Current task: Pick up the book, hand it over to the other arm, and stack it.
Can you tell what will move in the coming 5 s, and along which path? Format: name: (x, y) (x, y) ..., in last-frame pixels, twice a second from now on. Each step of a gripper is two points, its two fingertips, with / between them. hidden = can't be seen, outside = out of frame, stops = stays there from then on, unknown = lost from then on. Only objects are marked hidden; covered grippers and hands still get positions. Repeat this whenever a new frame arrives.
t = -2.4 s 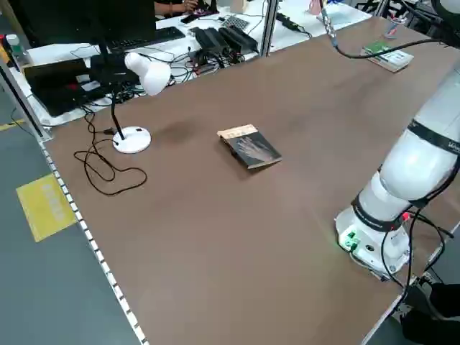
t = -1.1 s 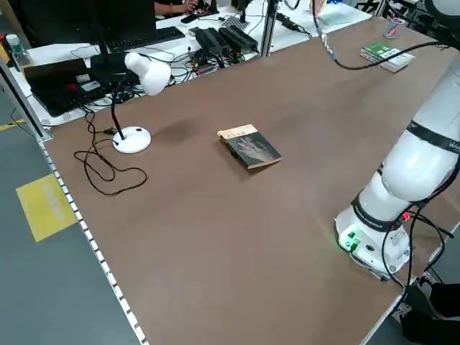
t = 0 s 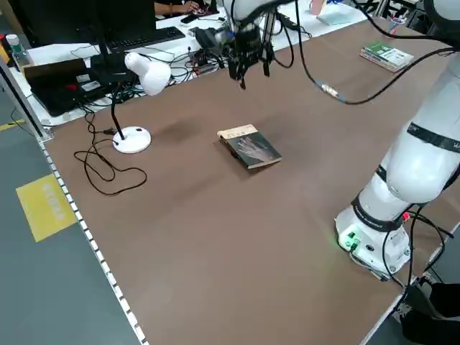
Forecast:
black two-finger gripper: (244, 88)/(267, 75) (236, 101)/(262, 90) (229, 113)/(256, 104) (227, 129)/(253, 119) (228, 141)/(252, 130) (229, 150)/(251, 137) (228, 156)/(249, 142) (223, 156)/(245, 142) (219, 157)/(242, 142) (219, 155)/(240, 141) (220, 153)/(240, 139)

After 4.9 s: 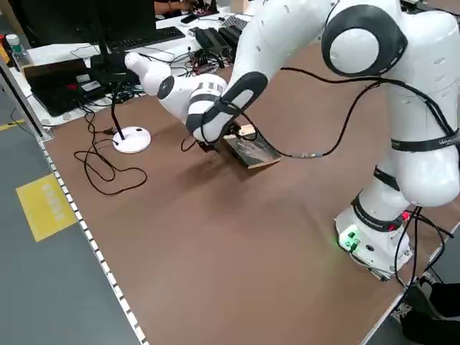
black two-finger gripper: (219, 153)/(240, 139) (221, 153)/(240, 138) (222, 153)/(241, 138) (223, 152)/(241, 136) (224, 151)/(241, 135) (226, 150)/(242, 135) (229, 150)/(244, 134) (232, 149)/(245, 134) (233, 148)/(245, 134) (234, 147)/(244, 135) (237, 144)/(243, 137)

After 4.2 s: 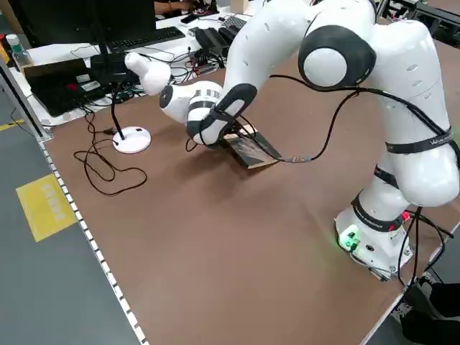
dark paperback book: (249, 147) (252, 147) (255, 147) (257, 147) (259, 147) (261, 141) (265, 131) (268, 121) (281, 95) (294, 69) hidden
black two-finger gripper: (233, 148)/(244, 134) (235, 146)/(243, 136) (238, 143)/(242, 137) (240, 141)/(242, 138) (240, 140)/(243, 136) (243, 132)/(245, 129) (246, 121)/(248, 117) (249, 109)/(252, 106) (263, 83)/(266, 80) (278, 58)/(280, 54) (293, 43)/(295, 39)

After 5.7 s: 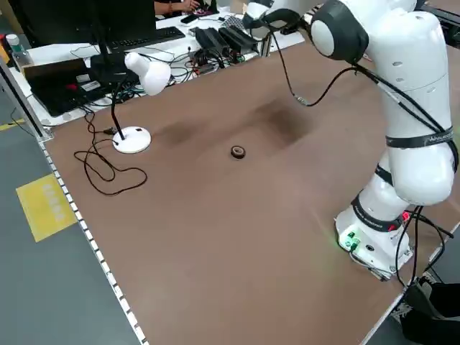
black two-finger gripper: (315, 27)/(317, 23) (329, 24)/(331, 21) (339, 25)/(342, 22) (350, 27)/(352, 23) (358, 29)/(360, 26) (363, 33)/(365, 29) (368, 36)/(370, 32) (371, 38)/(373, 34) (373, 38)/(375, 35) stops

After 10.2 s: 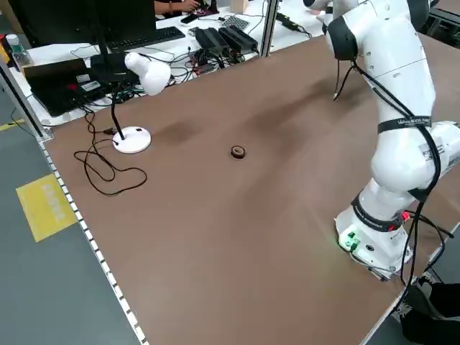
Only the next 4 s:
black two-finger gripper: (374, 47)/(381, 32) (365, 45)/(374, 31) (357, 43)/(367, 29) (346, 41)/(358, 27) (329, 36)/(344, 25) (313, 32)/(331, 22) (299, 31)/(319, 23) (287, 32)/(308, 27) (275, 33)/(296, 30)

